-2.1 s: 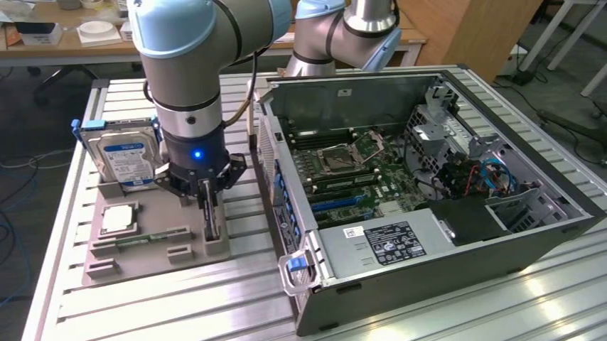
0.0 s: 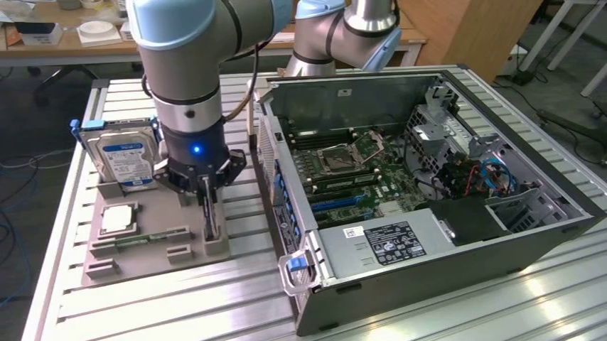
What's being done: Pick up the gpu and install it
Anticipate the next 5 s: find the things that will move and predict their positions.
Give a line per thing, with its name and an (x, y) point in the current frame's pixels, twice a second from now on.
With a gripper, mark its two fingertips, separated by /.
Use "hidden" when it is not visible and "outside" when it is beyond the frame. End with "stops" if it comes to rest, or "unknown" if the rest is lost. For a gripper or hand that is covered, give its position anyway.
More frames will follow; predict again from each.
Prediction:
graphics card: (208, 204) (206, 198) (205, 192) (204, 186) (202, 179) (201, 171) (200, 164) (199, 155) (197, 146) (196, 137) (194, 128)
gripper: (214, 198)/(204, 200) (213, 192)/(202, 194) (212, 185)/(201, 187) (210, 178)/(199, 180) (209, 171)/(198, 173) (208, 163)/(196, 165) (207, 157)/(194, 159) (205, 150)/(193, 152) (204, 141)/(191, 143) (202, 133)/(189, 135) (201, 125)/(187, 127)

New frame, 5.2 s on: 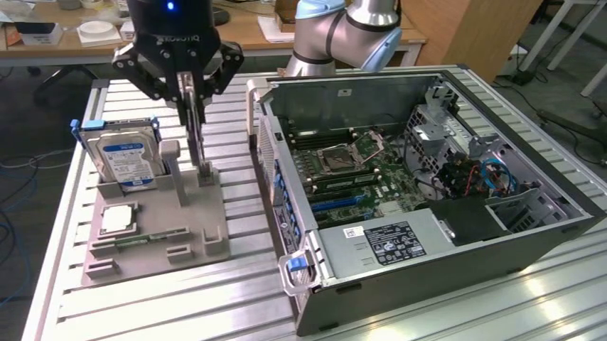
graphics card: (193, 124) (193, 122) (192, 120) (192, 115) (190, 105) (188, 94) (187, 85) (187, 81) (195, 81) (206, 79) (220, 79)
gripper: (200, 121)/(186, 123) (200, 119)/(186, 121) (200, 122)/(186, 124) (199, 117)/(185, 118) (197, 107)/(182, 109) (196, 98)/(180, 99) (194, 88)/(178, 90) (194, 87)/(178, 89) (199, 87)/(184, 88) (213, 86)/(198, 87) (226, 85)/(211, 86)

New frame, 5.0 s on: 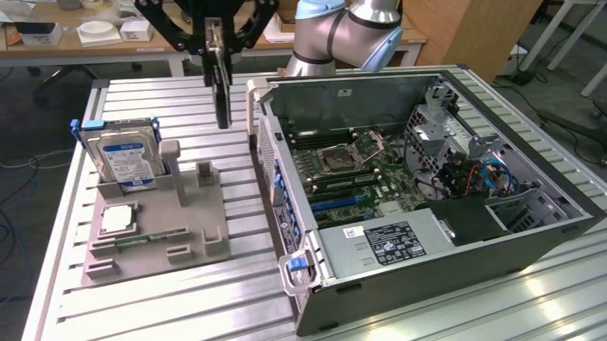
graphics card: (220, 79) (233, 77) (245, 76) (256, 75) (268, 75) (278, 74) (288, 74) (298, 74) (308, 73) (318, 73) (327, 73)
gripper: (226, 85)/(211, 86) (237, 84)/(223, 85) (249, 83)/(234, 84) (260, 82)/(246, 83) (270, 81)/(256, 82) (280, 81)/(266, 82) (289, 80)/(276, 81) (299, 79)/(286, 80) (309, 78)/(296, 79) (318, 78)/(306, 79) (328, 77)/(315, 78)

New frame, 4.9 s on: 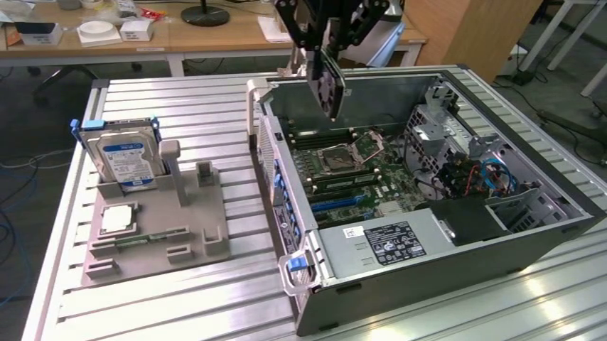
graphics card: (325, 73) (335, 72) (345, 72) (355, 71) (365, 70) (376, 70) (387, 69) (398, 68) (407, 68) (414, 68) (422, 67)
gripper: (326, 77)/(313, 78) (335, 76)/(323, 77) (344, 76)/(332, 77) (354, 75)/(342, 76) (364, 74)/(353, 75) (376, 73)/(365, 74) (389, 72)/(378, 73) (400, 72)/(389, 73) (411, 71)/(401, 72) (424, 70)/(414, 71) (427, 70)/(417, 71)

